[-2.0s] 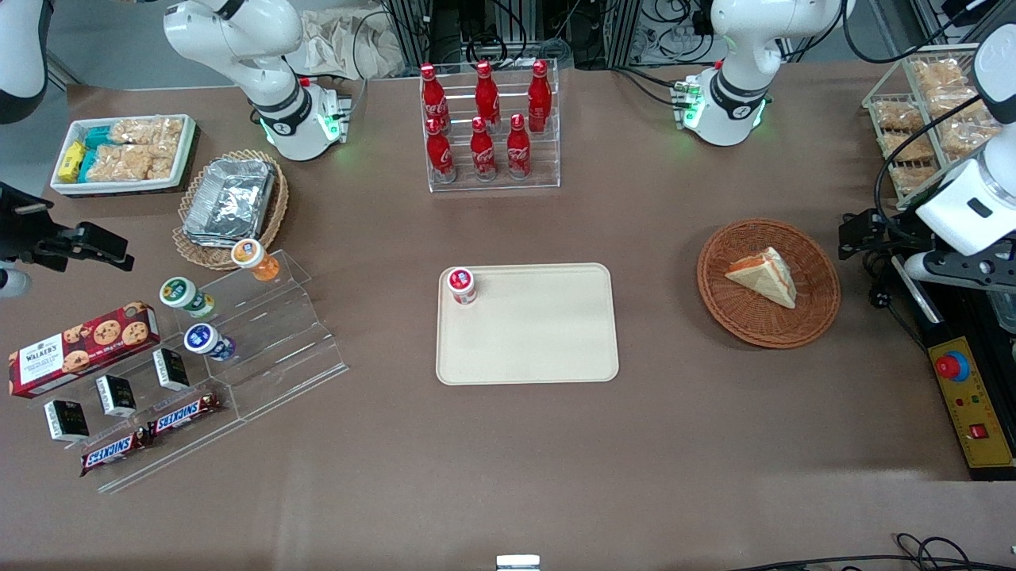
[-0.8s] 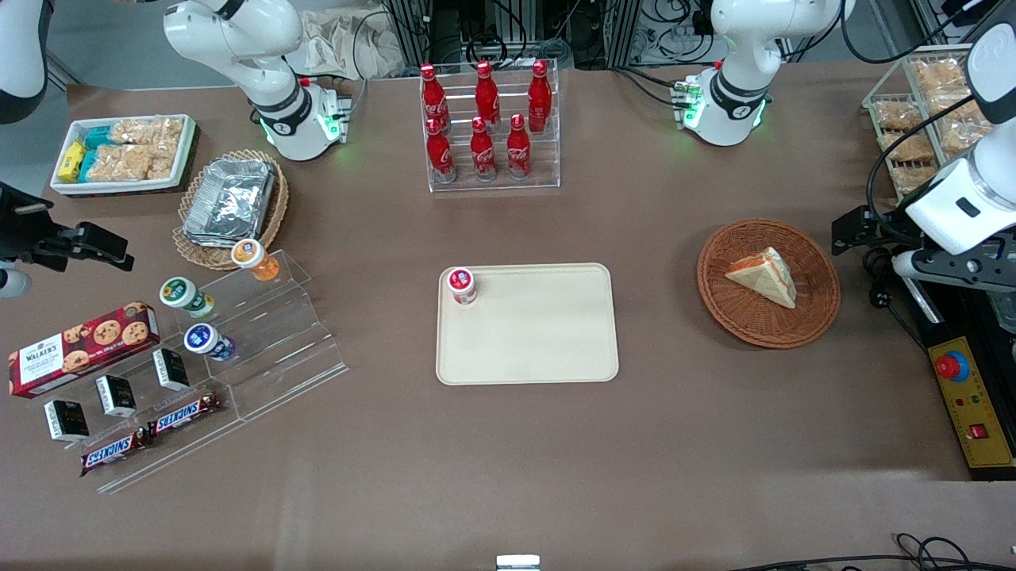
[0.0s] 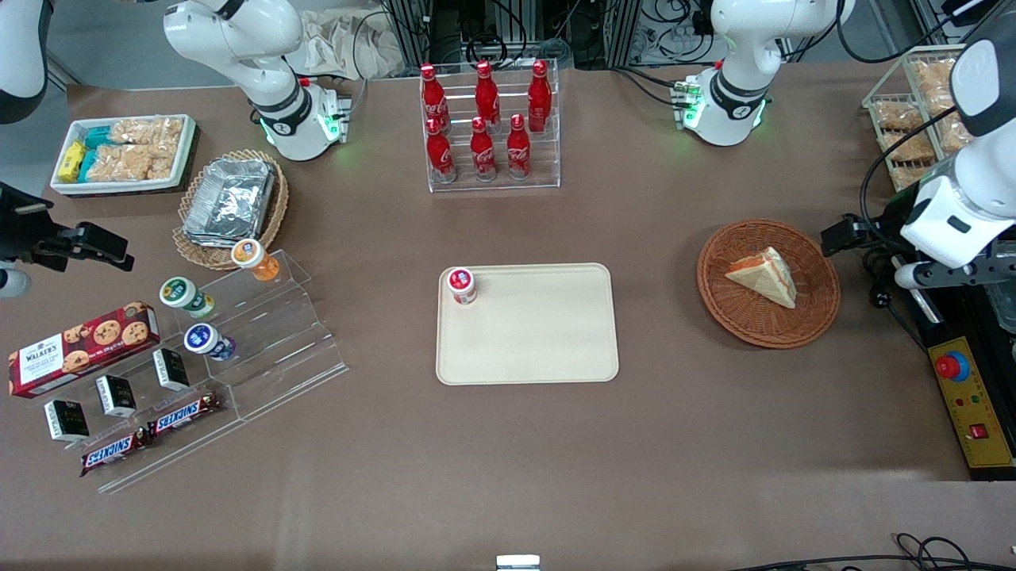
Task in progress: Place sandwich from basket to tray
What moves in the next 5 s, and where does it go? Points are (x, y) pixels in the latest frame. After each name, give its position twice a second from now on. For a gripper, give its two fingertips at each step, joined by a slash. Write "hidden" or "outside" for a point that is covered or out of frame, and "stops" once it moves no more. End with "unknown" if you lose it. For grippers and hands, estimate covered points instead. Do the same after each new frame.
triangular sandwich: (765, 276) (765, 276) (765, 276) (765, 276) (765, 276) (765, 276) (764, 275) (764, 274) (777, 259) (727, 265) (674, 272)
right gripper: (822, 236)/(825, 254) (791, 263)/(797, 276) (771, 277)/(781, 291) (769, 273)/(776, 293) (769, 265)/(772, 292) (770, 259)/(768, 292) (771, 259)/(768, 290) (772, 260)/(768, 289) (787, 250)/(785, 277) (730, 255)/(727, 279) (670, 262)/(666, 283)

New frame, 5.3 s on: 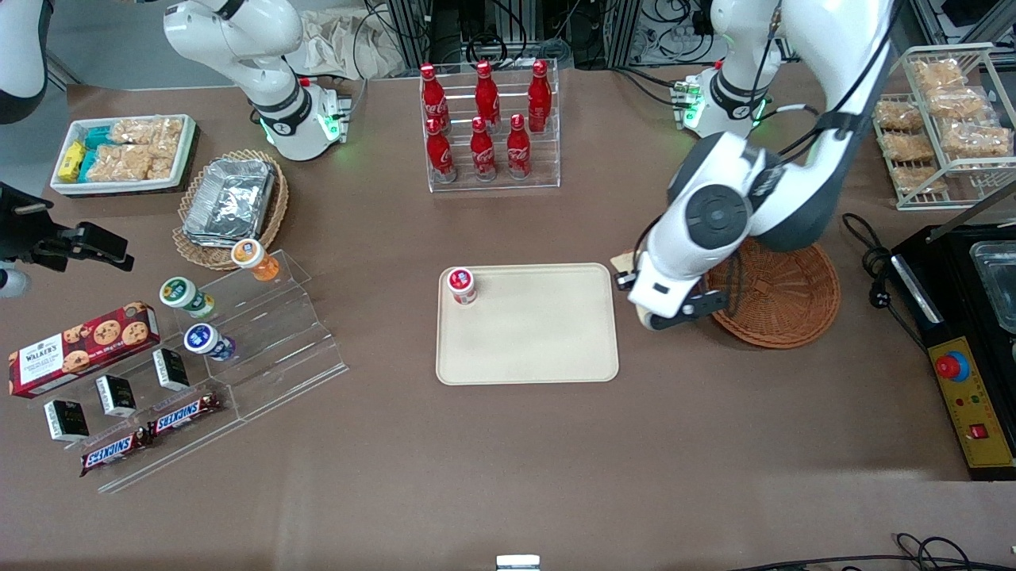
triangular sandwich: (640, 276) hidden hidden hidden hidden hidden hidden (597, 311) stops
right gripper: (632, 266)/(627, 285) (614, 284)/(618, 295) (597, 302)/(609, 305) (589, 309)/(607, 309) (590, 308)/(611, 309) (590, 308)/(614, 309) (631, 309)/(649, 314) (707, 310)/(711, 324) (789, 302)/(790, 320) (857, 291)/(858, 311) (868, 286)/(868, 305)

